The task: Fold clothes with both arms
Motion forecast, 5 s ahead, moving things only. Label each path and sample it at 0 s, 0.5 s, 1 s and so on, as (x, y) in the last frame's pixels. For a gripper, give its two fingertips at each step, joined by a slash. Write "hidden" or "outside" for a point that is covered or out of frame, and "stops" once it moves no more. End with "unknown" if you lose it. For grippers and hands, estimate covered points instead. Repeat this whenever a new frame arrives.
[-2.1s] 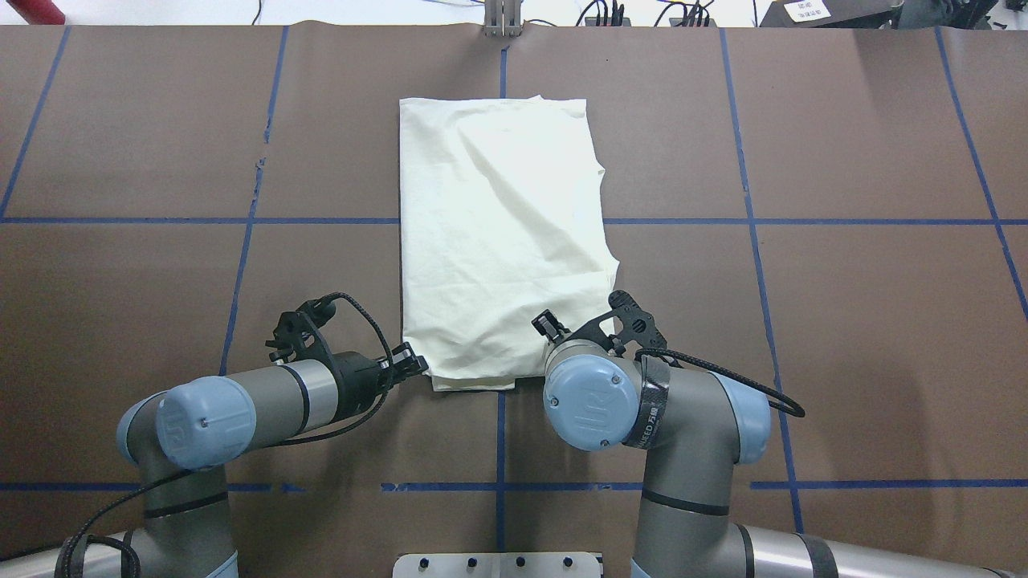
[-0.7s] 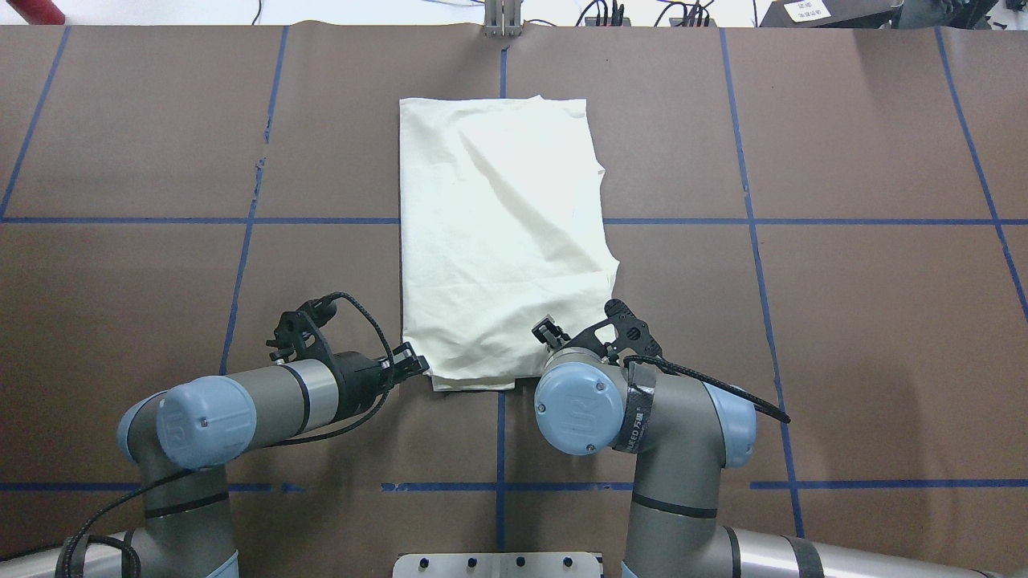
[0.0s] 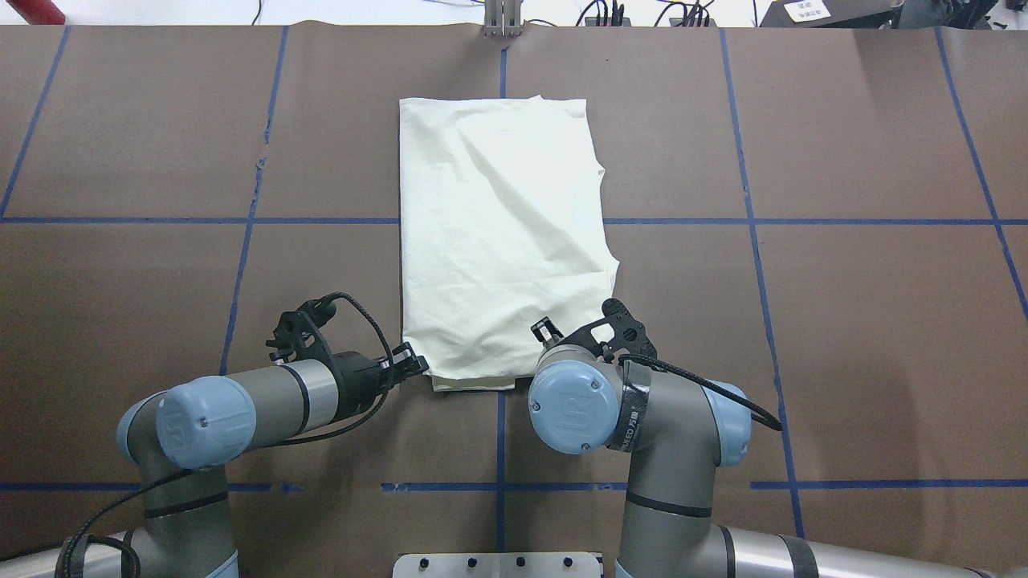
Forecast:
white cloth garment: (503, 238) (503, 236) (510, 278) (511, 303) (509, 313) (517, 305) (519, 294) (517, 287) (517, 285) (518, 279) (519, 275)
robot's left gripper: (423, 363)/(424, 363) (427, 362)/(428, 361) (419, 374)/(420, 373) (399, 398)/(400, 397) (433, 348)/(435, 347) (433, 265)/(434, 264) (442, 214)/(444, 214) (443, 209)/(444, 209) (441, 211)/(443, 211) (425, 212)/(459, 206) (395, 225)/(448, 229)
robot's right gripper: (564, 349)/(567, 352) (562, 336)/(563, 338) (580, 356)/(582, 358) (604, 389)/(606, 392) (593, 337)/(595, 339) (589, 269)/(591, 271) (582, 235)/(583, 237) (580, 226)/(582, 227) (583, 225)/(585, 228) (572, 212)/(597, 235) (561, 200)/(604, 239)

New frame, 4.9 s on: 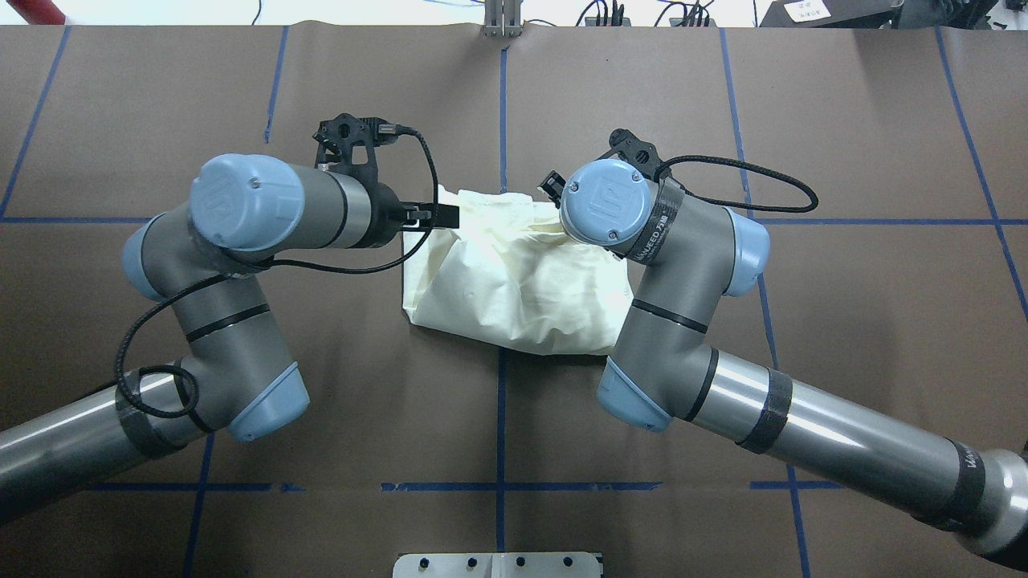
white cloth garment: (519, 275) (519, 275) (519, 275) (519, 275) (519, 275) (519, 275) (518, 275) (515, 277) (510, 279) (501, 284) (495, 287)
robot's left gripper: (398, 219)/(454, 220) (407, 238)/(452, 250) (425, 242)/(459, 274) (428, 247)/(458, 284) (439, 251)/(466, 285) (449, 263)/(465, 284) (446, 278)/(455, 294) (434, 295)/(435, 296) (416, 311)/(416, 312) (406, 325)/(407, 326) (404, 329)/(404, 328)

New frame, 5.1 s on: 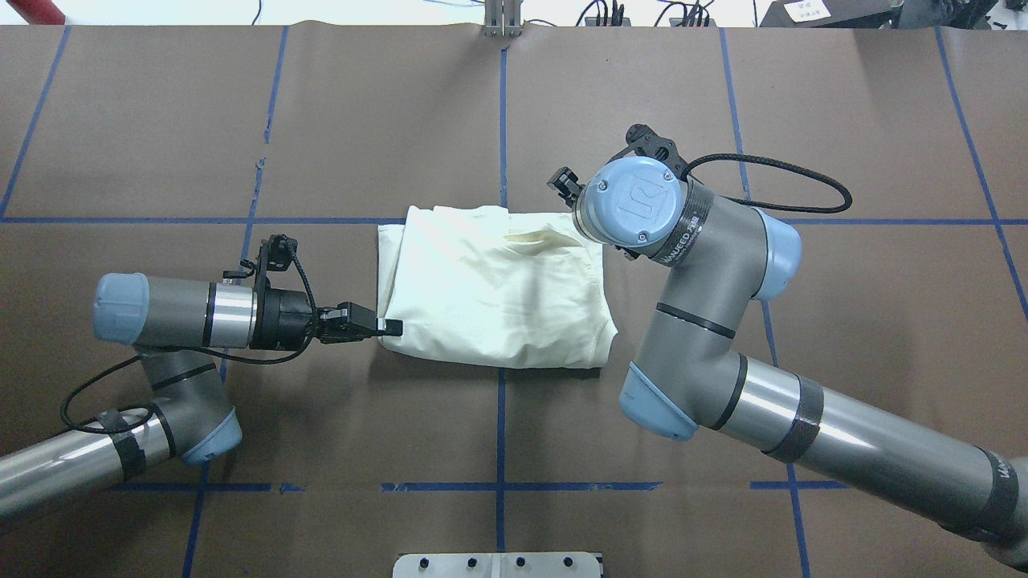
robot's left gripper: (402, 329)/(403, 329) (391, 333)/(392, 332) (394, 330)/(394, 330) (394, 331)/(395, 330) (390, 339)/(396, 336) (348, 330)/(373, 320) (381, 309)/(412, 295) (407, 337)/(444, 323) (390, 345)/(428, 335) (378, 346)/(416, 337) (371, 320)/(415, 308)
robot's right gripper: (569, 197)/(613, 237) (569, 196)/(614, 236) (570, 195)/(614, 236) (571, 194)/(615, 235) (570, 194)/(614, 234) (570, 193)/(614, 234) (570, 194)/(615, 234) (570, 193)/(614, 233) (570, 193)/(614, 233) (570, 193)/(614, 233) (588, 188)/(641, 222)

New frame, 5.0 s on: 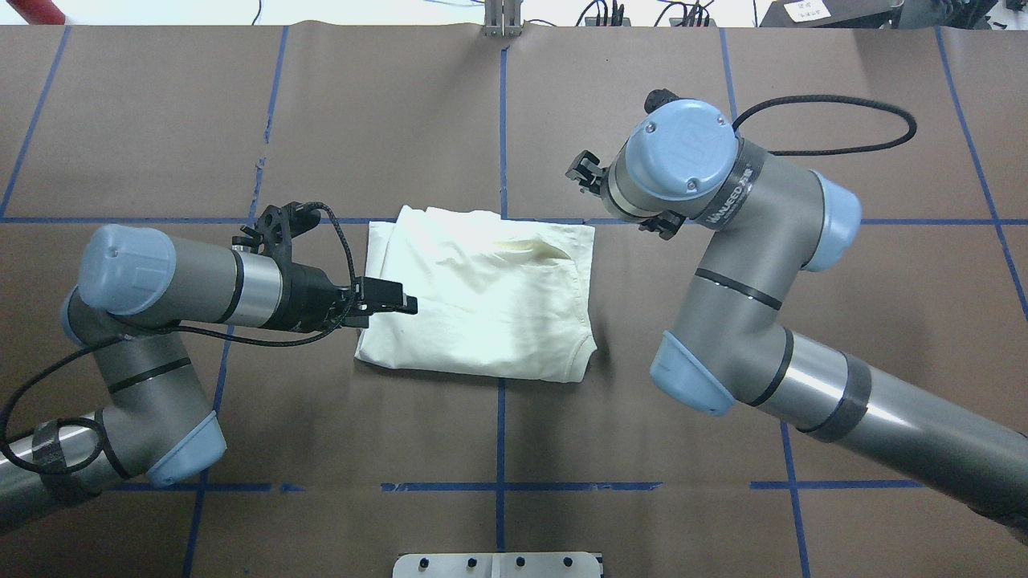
robot's left gripper: (371, 320)/(415, 308) (293, 265)/(357, 265) (76, 131)/(150, 161) outside outside outside outside outside outside stops
robot's right gripper: (588, 188)/(641, 222) (684, 158)/(754, 174) (942, 108)/(1025, 100) outside outside outside outside outside outside outside outside

